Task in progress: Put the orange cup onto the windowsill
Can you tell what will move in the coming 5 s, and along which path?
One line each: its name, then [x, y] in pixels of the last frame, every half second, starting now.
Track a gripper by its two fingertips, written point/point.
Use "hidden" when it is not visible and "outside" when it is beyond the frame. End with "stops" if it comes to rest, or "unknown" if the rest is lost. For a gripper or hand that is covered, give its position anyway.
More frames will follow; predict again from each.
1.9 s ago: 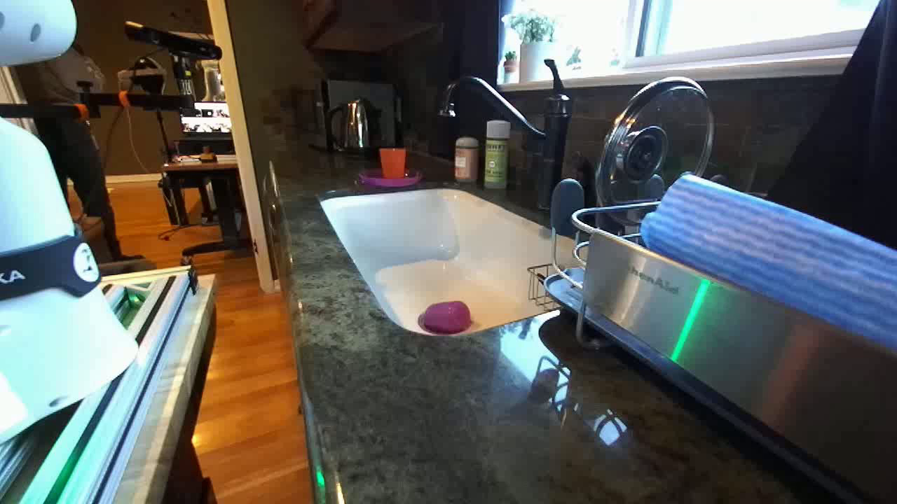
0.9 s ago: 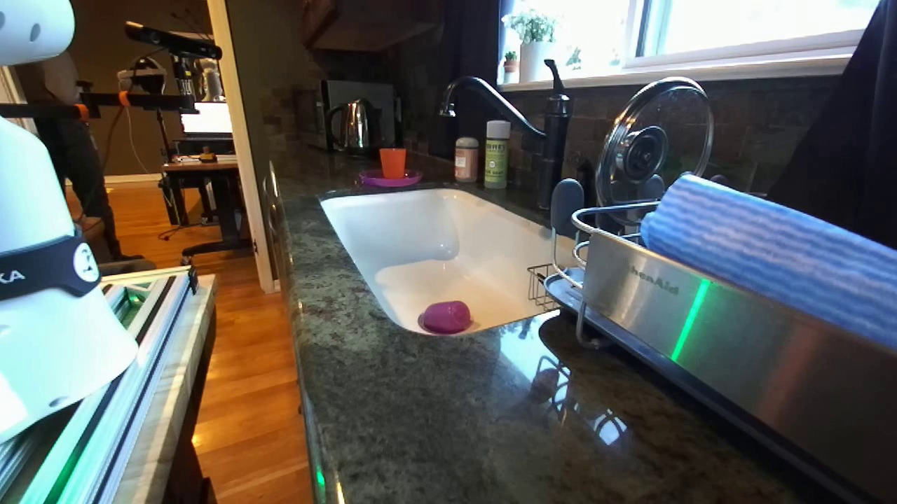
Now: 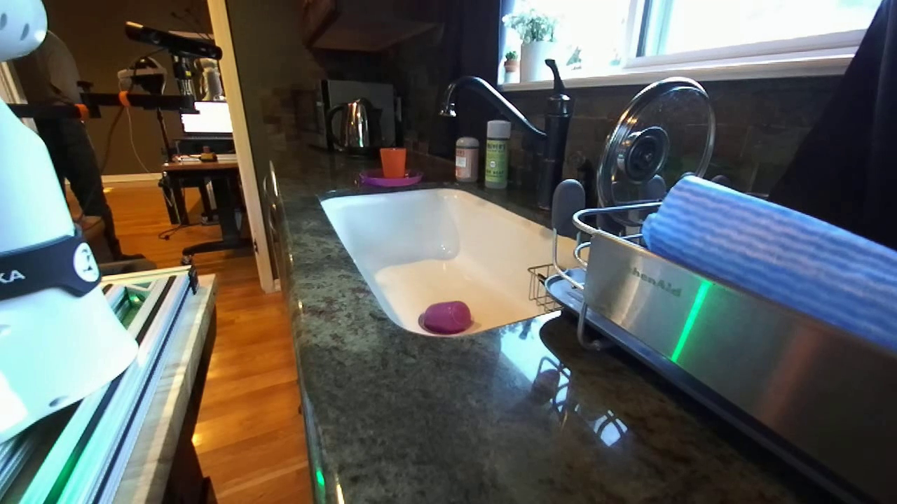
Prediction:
gripper: outside outside outside outside outside/[437, 5] [444, 64]/[413, 63] [431, 89]/[401, 87] [420, 99]/[395, 92] [410, 128]/[394, 121] [407, 135]/[395, 126] [401, 149]/[388, 141]

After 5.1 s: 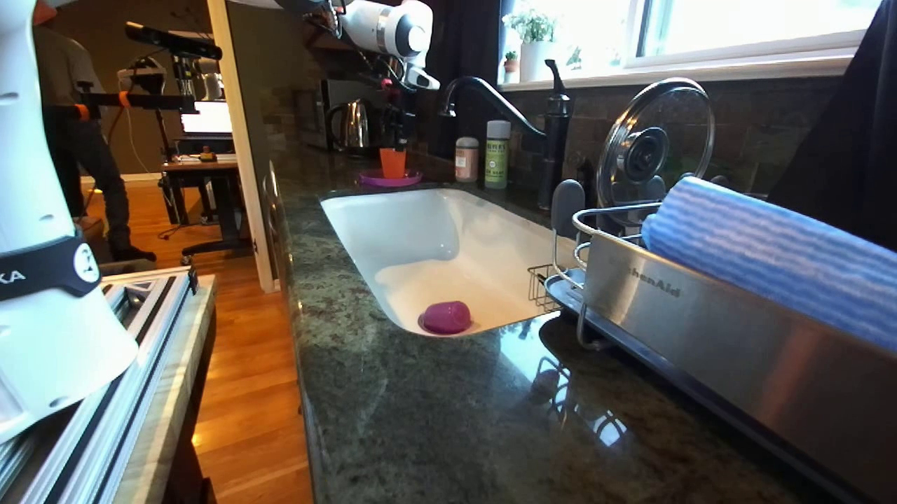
orange cup: [392, 162] [392, 162] [391, 159] [390, 156] [388, 150] [389, 131] [392, 116] [402, 108] [409, 97] [416, 85] [435, 76]
gripper: [401, 150]/[389, 143] [406, 151]/[394, 143] [405, 154]/[399, 150] [402, 154]/[402, 154] [395, 142]/[394, 142] [389, 121]/[388, 121] [394, 107]/[394, 107] [404, 97]/[404, 97] [411, 76]/[411, 76] [413, 72]/[414, 72] [421, 69]/[422, 69]

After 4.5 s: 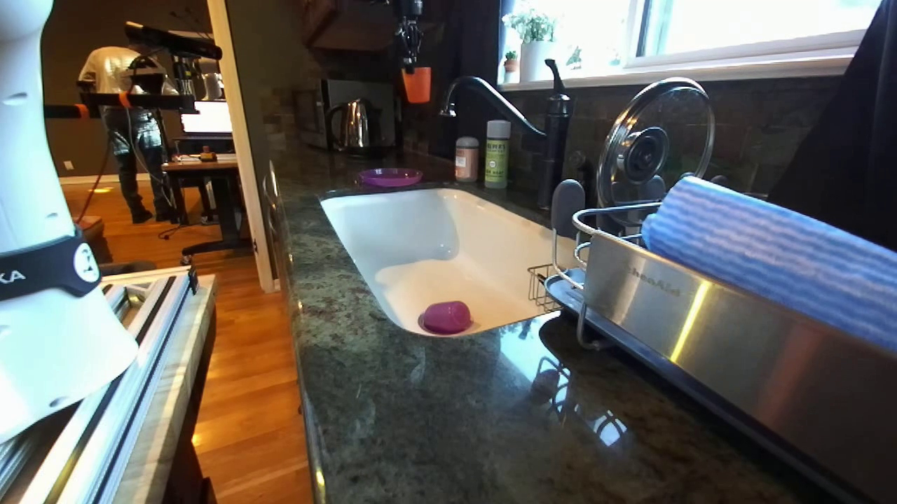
orange cup: [416, 84] [436, 76] [455, 67] [476, 61] [482, 57] [482, 57] [472, 54] [482, 39] [510, 18] [540, 1] [563, 8]
gripper: [413, 72]/[414, 72] [423, 68]/[423, 68] [449, 54]/[450, 54] [466, 49]/[468, 48] [471, 46]/[473, 45] [471, 46]/[473, 45] [467, 44]/[468, 43] [448, 17]/[449, 17] outside outside outside

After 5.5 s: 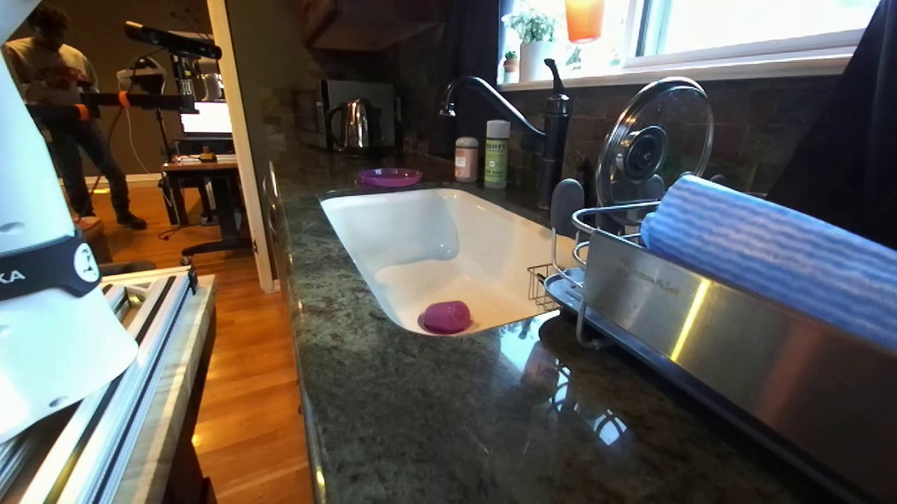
orange cup: [583, 17] [594, 20] [603, 24] [612, 29] [616, 34] [615, 38] stops
gripper: outside outside [601, 0]/outside [604, 15]/[605, 14] [611, 21]/[612, 21] [604, 25]/[605, 25] stops

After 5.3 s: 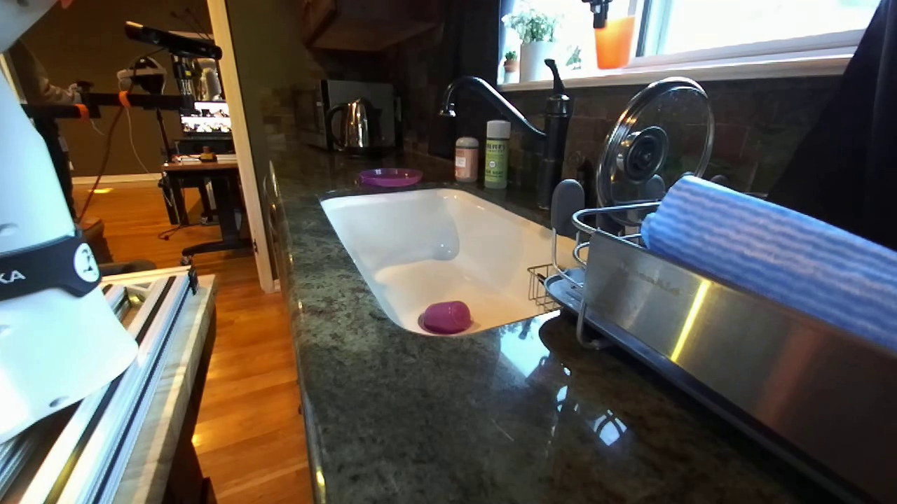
orange cup: [614, 42] [614, 47] [618, 43] [623, 38] [629, 35] [630, 35] [630, 39] [629, 41] [628, 44] [633, 42] [641, 39]
gripper: [603, 27]/[604, 27] [603, 32]/[605, 32] [606, 28]/[608, 28] [612, 25]/[613, 24] [619, 21]/[621, 21] [619, 21]/[621, 20] [620, 26]/[622, 26] [614, 28]/[629, 23] [615, 30]/[630, 25] [631, 29]/[632, 28] [637, 27]/[638, 26]

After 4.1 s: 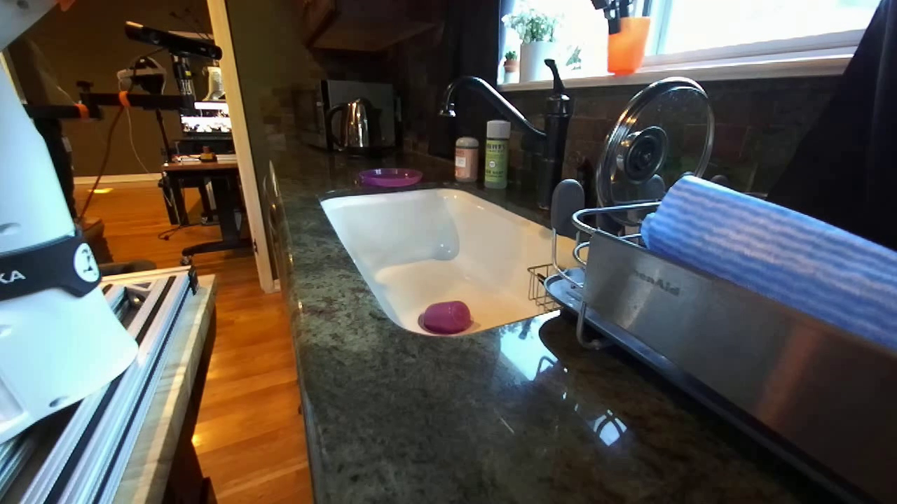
orange cup: [628, 45] [635, 41] [643, 38] [647, 37] [649, 41] [642, 44] [641, 44] [651, 42] [660, 23] [654, 21] [641, 24]
gripper: [619, 32]/[628, 29] [634, 27]/[635, 26] [637, 26]/[638, 26] [638, 28]/[639, 27] [640, 29]/[642, 29] [632, 31]/[651, 25] [630, 28]/[659, 18] [646, 27]/[655, 24] [655, 7]/[656, 6] [650, 7]/[652, 7] [633, 11]/[635, 10]

